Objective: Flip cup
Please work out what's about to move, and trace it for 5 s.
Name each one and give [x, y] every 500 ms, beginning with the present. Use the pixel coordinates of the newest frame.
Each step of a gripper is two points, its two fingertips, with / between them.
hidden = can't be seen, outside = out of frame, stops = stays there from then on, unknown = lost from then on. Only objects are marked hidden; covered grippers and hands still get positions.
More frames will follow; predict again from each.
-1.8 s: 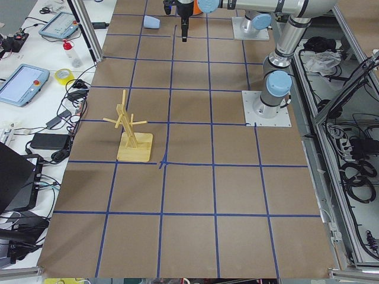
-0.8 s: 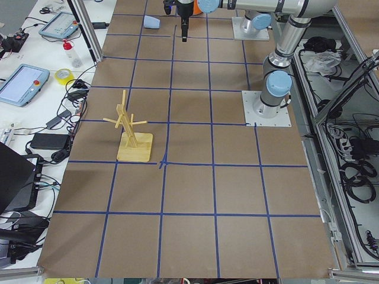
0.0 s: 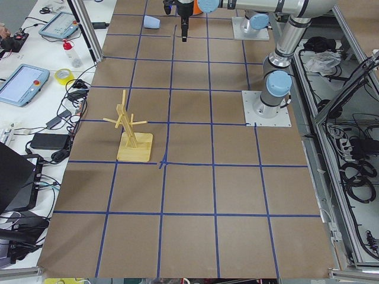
light blue cup: [152, 22] [152, 22] [152, 22] [152, 22] [152, 22] [152, 23] [151, 23] [151, 23] [148, 22] [145, 26] [151, 42]
robot's right gripper: outside outside outside [171, 3]/outside [157, 15]/[160, 6] [155, 23]/[159, 15] [152, 28]/[157, 21] [151, 30]/[156, 22] [149, 28]/[152, 21] [147, 33]/[146, 26] [156, 53]/[150, 45]

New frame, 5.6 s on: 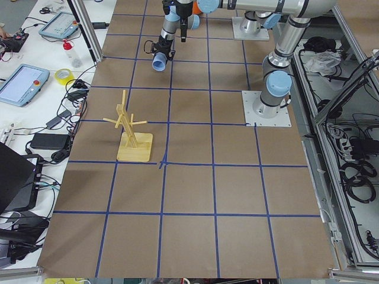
light blue cup: [159, 62] [162, 65] [165, 68] [164, 69] [163, 69] [162, 69] [163, 69] [165, 69] hidden hidden hidden
robot's left gripper: [183, 43]/[183, 32] [184, 43]/[184, 31] [184, 43]/[184, 32] [184, 43]/[184, 32] [184, 43]/[184, 32] [184, 43]/[184, 32] [181, 44]/[181, 32] [168, 51]/[167, 37] [158, 63]/[157, 48] [156, 68]/[156, 53] [162, 73]/[160, 59]
robot's right gripper: [165, 64]/[155, 59] [169, 68]/[158, 65] [170, 70]/[159, 67] [171, 70]/[158, 67] [168, 66]/[155, 61] [163, 48]/[151, 41] [161, 21]/[153, 14] [164, 9]/[162, 2] [168, 4]/outside [166, 5]/outside [170, 0]/outside

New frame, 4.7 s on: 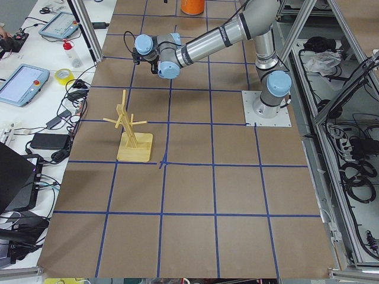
light blue cup: hidden hidden hidden hidden hidden [156, 59] [156, 59] [155, 60] [155, 60] [158, 56] [164, 47]
robot's left gripper: [157, 71]/[157, 56] [164, 72]/[162, 59] [166, 66]/[165, 59] [164, 56]/[163, 55] [158, 53]/[157, 52] [158, 53]/[158, 53] [156, 56]/[156, 55] [157, 56]/[157, 55] [157, 56]/[157, 55] [158, 52]/[158, 51] [166, 42]/[166, 42]
robot's right gripper: [166, 4]/outside outside outside outside outside outside outside stops

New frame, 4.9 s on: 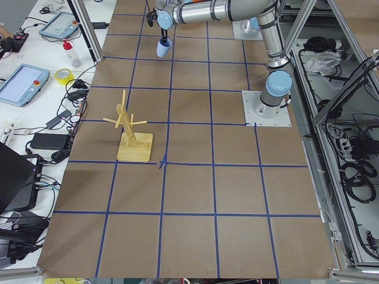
light blue cup: [163, 47] [168, 47] [167, 51] [156, 63] [146, 76] [144, 84] [144, 93] stops
robot's left gripper: [165, 43]/[165, 42] [170, 41]/[170, 41] [170, 41]/[170, 40] [154, 46]/[154, 45] [147, 69]/[147, 68] [148, 82]/[148, 81] [146, 86]/[147, 86] [146, 89]/[147, 88] [144, 88]/[145, 81] [144, 64]/[147, 53] [161, 47]/[164, 36]

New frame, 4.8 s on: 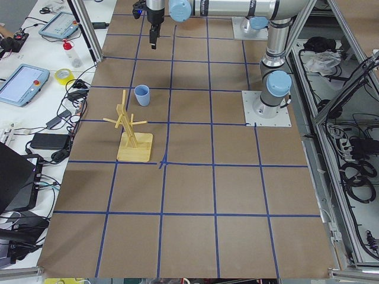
robot's left gripper: [153, 50]/[156, 39] [171, 46]/[173, 35] [176, 46]/[178, 36] stops

